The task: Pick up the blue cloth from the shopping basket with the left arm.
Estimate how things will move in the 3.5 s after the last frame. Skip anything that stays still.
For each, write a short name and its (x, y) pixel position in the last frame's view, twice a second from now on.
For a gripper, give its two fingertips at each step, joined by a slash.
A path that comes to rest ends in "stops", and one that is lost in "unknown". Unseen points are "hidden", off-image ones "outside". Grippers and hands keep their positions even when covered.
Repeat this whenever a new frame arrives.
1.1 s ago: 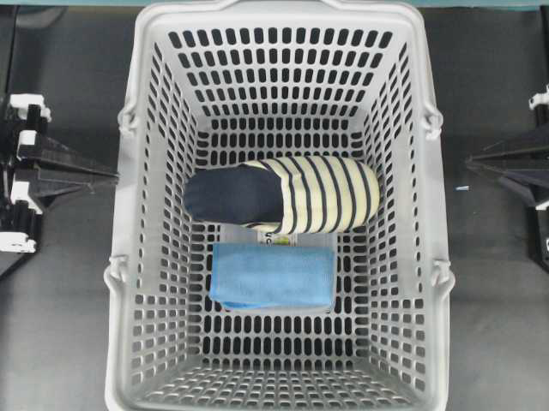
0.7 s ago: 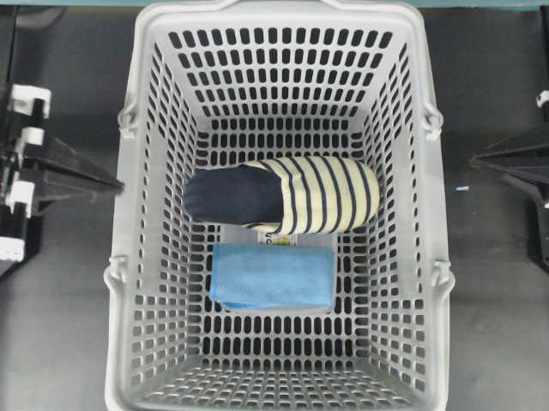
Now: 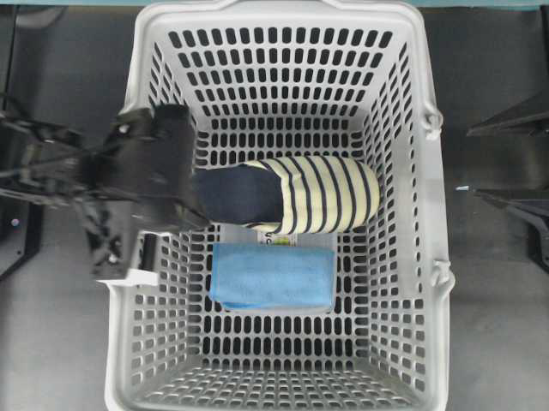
blue cloth: (272, 276) (272, 276) (272, 276) (270, 275) (268, 274) (268, 265) (274, 251) (274, 250)
robot's left gripper: (234, 218)/(233, 226) (305, 225)/(296, 294) (302, 254)/(298, 315) (287, 264)/(285, 306) (289, 272)/(288, 289) (307, 240)/(306, 260) (312, 234)/(309, 254) (317, 234)/(315, 255)
robot's right gripper: (492, 213)/(487, 136) (493, 212)/(488, 137) (494, 211)/(488, 136) (495, 210)/(489, 135) (506, 208)/(500, 131) stops

